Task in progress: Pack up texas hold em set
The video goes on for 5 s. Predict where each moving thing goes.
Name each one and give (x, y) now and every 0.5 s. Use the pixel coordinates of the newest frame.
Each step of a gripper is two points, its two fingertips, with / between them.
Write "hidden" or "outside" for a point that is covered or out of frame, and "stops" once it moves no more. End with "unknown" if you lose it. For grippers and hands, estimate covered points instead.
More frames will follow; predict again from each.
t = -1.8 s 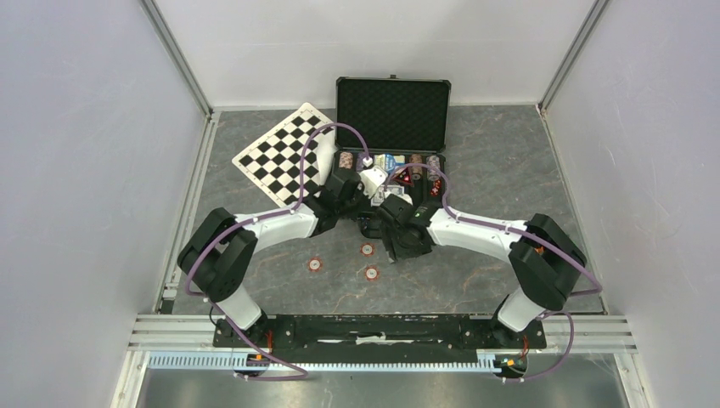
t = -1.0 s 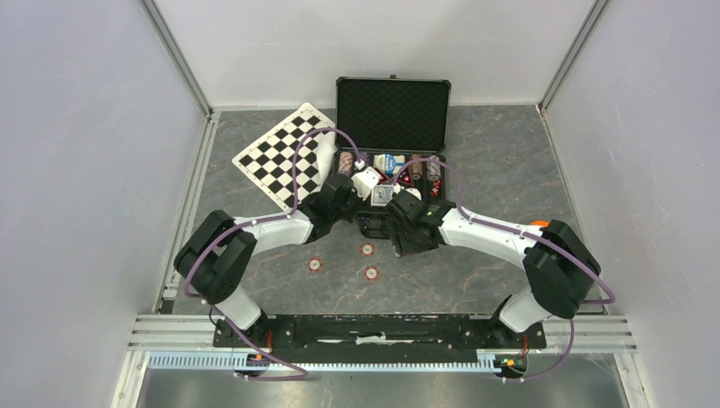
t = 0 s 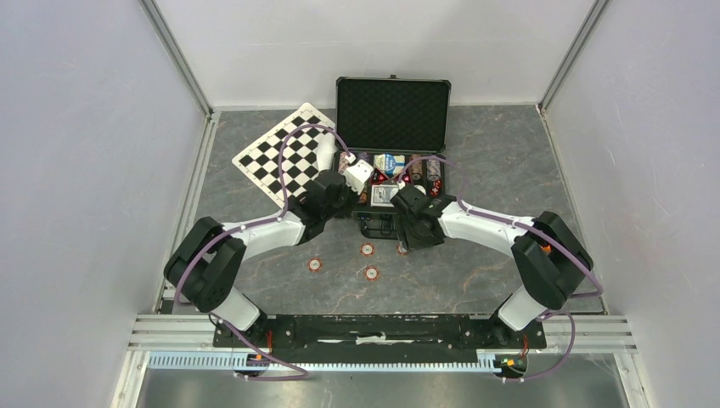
orange poker chip A: (315, 265) (315, 265) (315, 265) (315, 265) (315, 265) (314, 265) (313, 265) (313, 265) (322, 250) (334, 230) (349, 211)
robot's left gripper: (358, 194)/(358, 194) (356, 195)/(356, 195) (345, 205)/(347, 206) (299, 221)/(328, 221) (290, 252)/(321, 251) (299, 264)/(326, 263) (303, 265)/(326, 265) (307, 264)/(320, 263) (308, 261)/(321, 261) (326, 233)/(338, 231) (352, 197)/(363, 196)
robot's right gripper: (407, 249)/(427, 244) (404, 247)/(424, 242) (394, 249)/(413, 243) (384, 256)/(402, 246) (412, 243)/(432, 236) (432, 220)/(456, 215) (428, 221)/(460, 214) (425, 223)/(456, 215) (423, 225)/(454, 216) (420, 228)/(451, 218) (419, 230)/(449, 219)

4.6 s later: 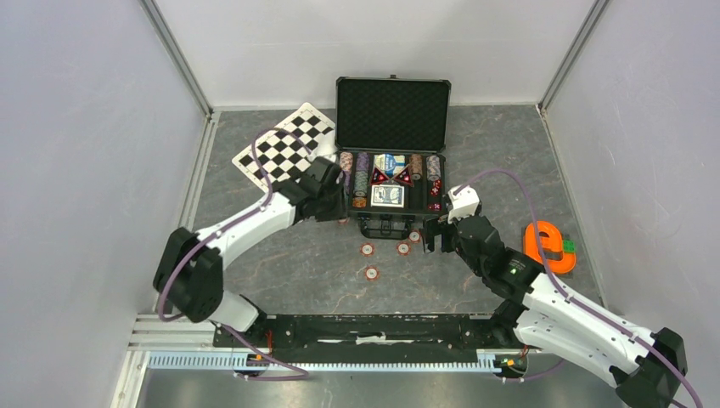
orange poker chip A: (343, 218) (352, 208) (359, 200) (359, 200) hidden hidden (359, 201) stops
robot's left gripper: (337, 217)/(349, 215) (354, 195)/(365, 194) (354, 196)/(364, 195) (348, 195)/(368, 194) (338, 214)/(361, 214) (353, 246)/(379, 252) (354, 248)/(376, 253) (358, 247)/(375, 251) (359, 247)/(374, 250) (361, 246)/(373, 249) (357, 247)/(368, 250)

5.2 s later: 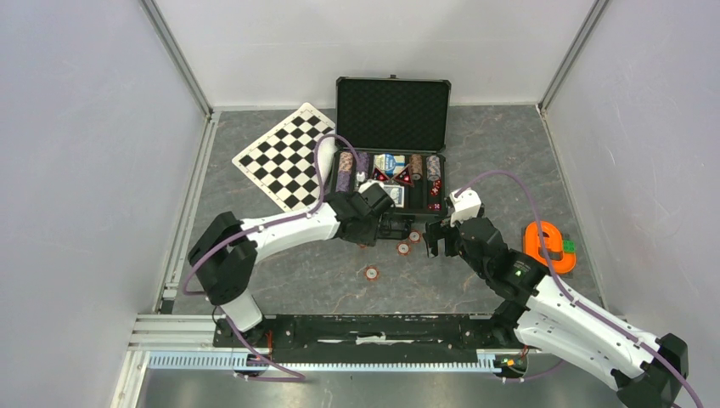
orange poker chip B: (362, 241) (358, 211) (359, 198) (361, 201) (364, 208) (363, 240) (357, 273) hidden hidden hidden hidden
robot's left gripper: (358, 238)/(370, 241) (346, 202)/(358, 203) (352, 195)/(363, 196) (353, 197)/(363, 198) (349, 194)/(364, 197) (342, 197)/(364, 199) (344, 239)/(373, 248) (341, 267)/(366, 279) (342, 270)/(363, 283) (351, 268)/(365, 278) (353, 268)/(363, 275)

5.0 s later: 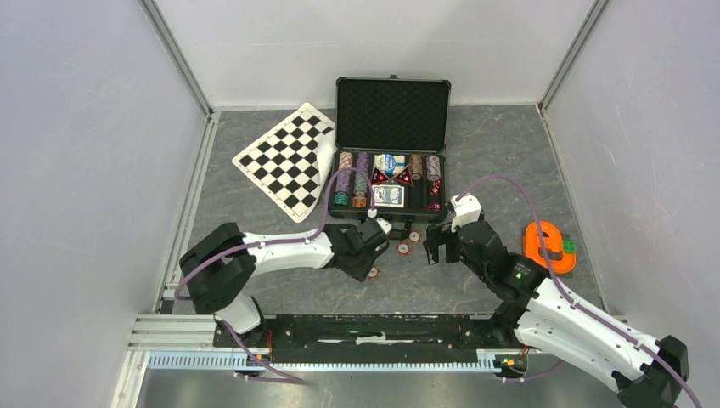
robot's left gripper: (353, 268)/(363, 274) (349, 257)/(360, 263) (350, 215)/(361, 218) (354, 196)/(366, 199) (356, 192)/(367, 195) (355, 187)/(366, 190) (350, 188)/(361, 190) (350, 190)/(365, 193) (354, 189)/(365, 192) (358, 191)/(368, 194) (363, 195)/(373, 198)

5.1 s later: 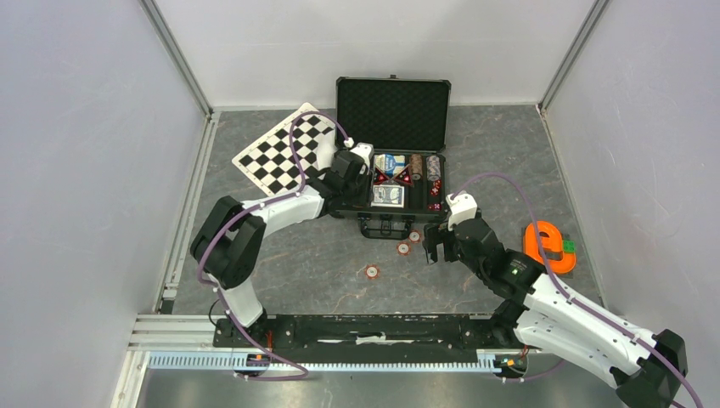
robot's left gripper: (363, 195)/(374, 198) (361, 190)/(373, 193) (359, 218)/(386, 230) (353, 259)/(380, 275) (362, 265)/(384, 279) (366, 269)/(380, 278) (369, 270)/(379, 276) (363, 264)/(382, 276) stops
robot's right gripper: (423, 241)/(453, 231) (423, 242)/(453, 231) (423, 242)/(453, 231) (433, 244)/(464, 236) stops

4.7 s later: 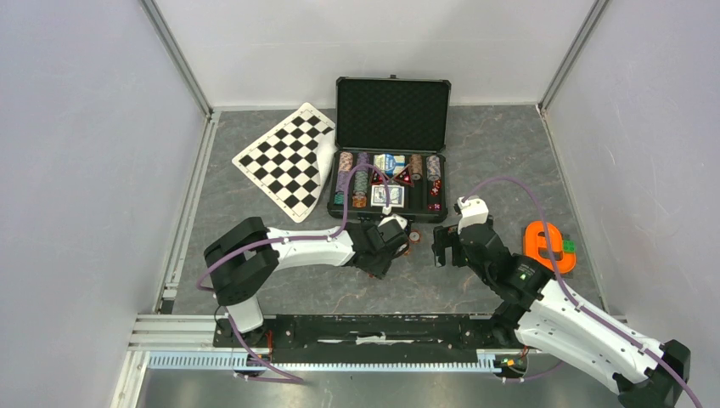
robot's left gripper: (369, 265)/(381, 272) (366, 265)/(381, 274) (368, 267)/(382, 275) (369, 267)/(380, 273) (365, 251)/(376, 257) (359, 199)/(371, 203) (354, 188)/(365, 191) (356, 187)/(367, 189) (354, 184)/(365, 187) (349, 191)/(362, 194) (350, 192)/(364, 195)

